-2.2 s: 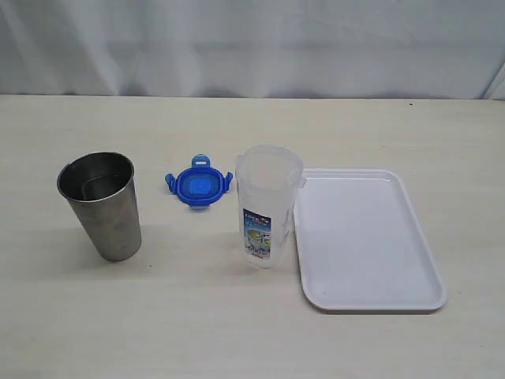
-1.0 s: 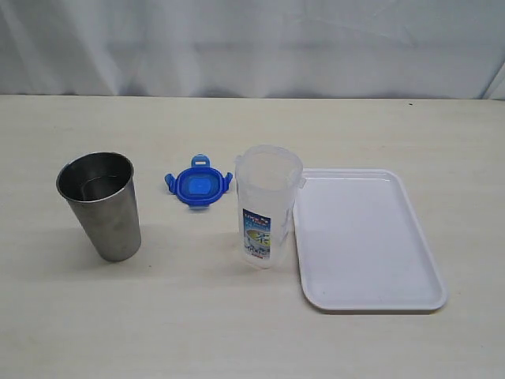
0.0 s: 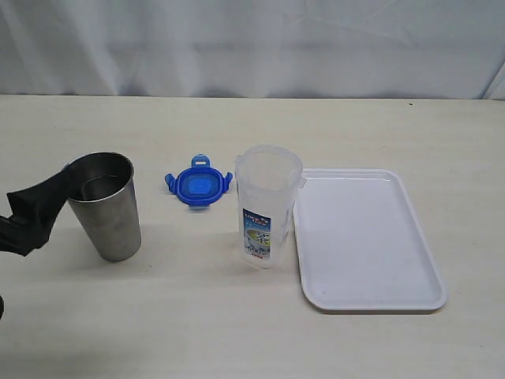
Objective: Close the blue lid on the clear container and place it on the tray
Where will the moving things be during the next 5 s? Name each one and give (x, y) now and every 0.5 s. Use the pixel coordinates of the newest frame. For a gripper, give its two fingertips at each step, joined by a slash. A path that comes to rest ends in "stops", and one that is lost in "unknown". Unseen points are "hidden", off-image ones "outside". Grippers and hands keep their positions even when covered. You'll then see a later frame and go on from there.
stainless steel cup: (101, 205) (101, 205) (101, 205) (101, 205) (102, 205) (102, 205) (102, 205) (101, 205) (101, 205) (115, 180) (142, 138)
robot's left gripper: outside/(74, 175) (47, 200)/(107, 228) (72, 214)/(126, 245) (87, 203)/(136, 234) (91, 176)/(140, 206) (100, 180)/(148, 211) (100, 180)/(147, 210) (104, 183)/(141, 206) (108, 185)/(144, 209) (107, 169)/(143, 195) (146, 105)/(180, 131)

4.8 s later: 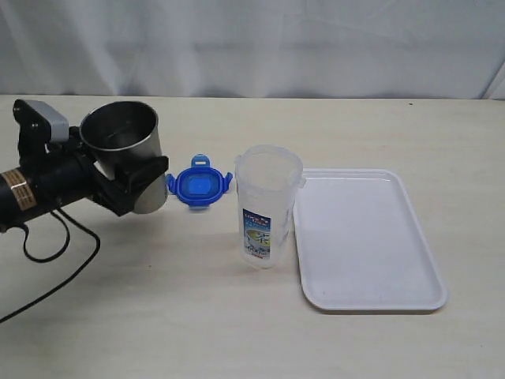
stainless steel cup: (125, 156) (176, 100) (214, 94) (223, 98) (229, 101) (232, 103) (235, 106) stops
robot's left gripper: (133, 134)/(167, 160) (182, 79)/(216, 109) (218, 74)/(249, 112) (231, 80)/(255, 128) (234, 77)/(253, 132) (234, 77)/(251, 133) (241, 80)/(255, 138) (242, 79)/(254, 138) (243, 79)/(253, 139) stops

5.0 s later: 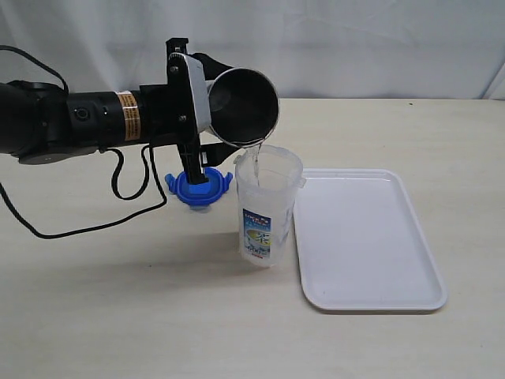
stainless steel cup: (239, 107) (239, 109) (240, 109) (227, 97) (204, 77) (131, 50) (151, 68) (172, 87) (178, 90) stops
robot's left gripper: (245, 76)/(252, 136) (245, 76)/(251, 137) (246, 75)/(251, 137) (244, 76)/(253, 136) (201, 62)/(233, 104) (125, 41)/(171, 45) (148, 34)/(189, 42) (166, 68)/(202, 75) (171, 76)/(206, 83) (170, 80)/(206, 89) (161, 91)/(206, 102)

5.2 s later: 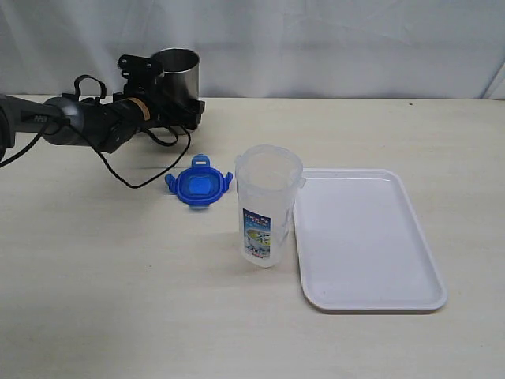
robot's left gripper: (159, 95)/(205, 106) (155, 108)/(200, 123) (144, 109)/(191, 126) (139, 119)/(188, 137) (126, 123)/(178, 141) outside outside outside/(49, 120) (61, 170)/(133, 187) (137, 161)/(195, 183) (132, 151)/(145, 154)

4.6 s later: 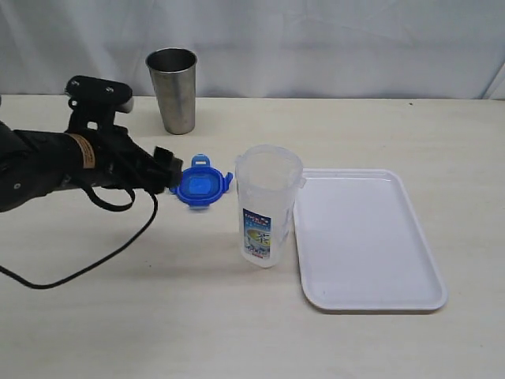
blue plastic lid: (199, 184) (199, 184) (199, 184) (199, 184) (199, 184) (199, 184) (198, 185) (193, 185) (185, 163) (201, 122) (246, 108)
robot's left gripper: (135, 155)/(182, 170) (128, 150)/(141, 153) (120, 139)/(146, 143) (132, 174)/(157, 176) (158, 178)/(183, 179) (166, 181)/(179, 180) (167, 183)/(180, 182) (172, 183)/(174, 183) (165, 146)/(167, 146) (189, 91)/(190, 92) (237, 80)/(238, 82)

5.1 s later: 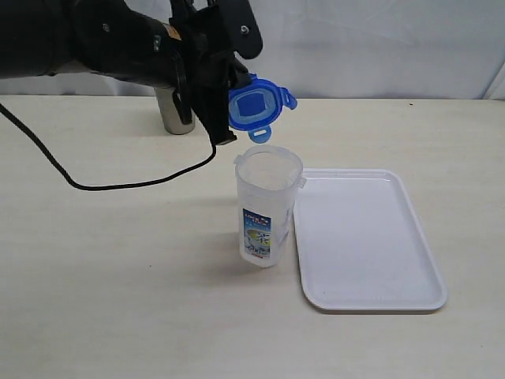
blue plastic lid: (257, 106) (274, 105) (282, 86) (294, 91) (298, 99) (294, 108) (286, 112) (276, 111) (270, 115) (279, 122) (290, 126)
robot's left gripper: (248, 77)/(249, 79) (265, 71)/(266, 74) (272, 48)/(272, 52) (286, 73)/(286, 76) (281, 54)/(282, 57) (273, 90)/(274, 93) (273, 96)/(274, 99) (252, 85)/(253, 88) (247, 98)/(248, 101) (266, 104)/(267, 107) (269, 104)/(270, 107)

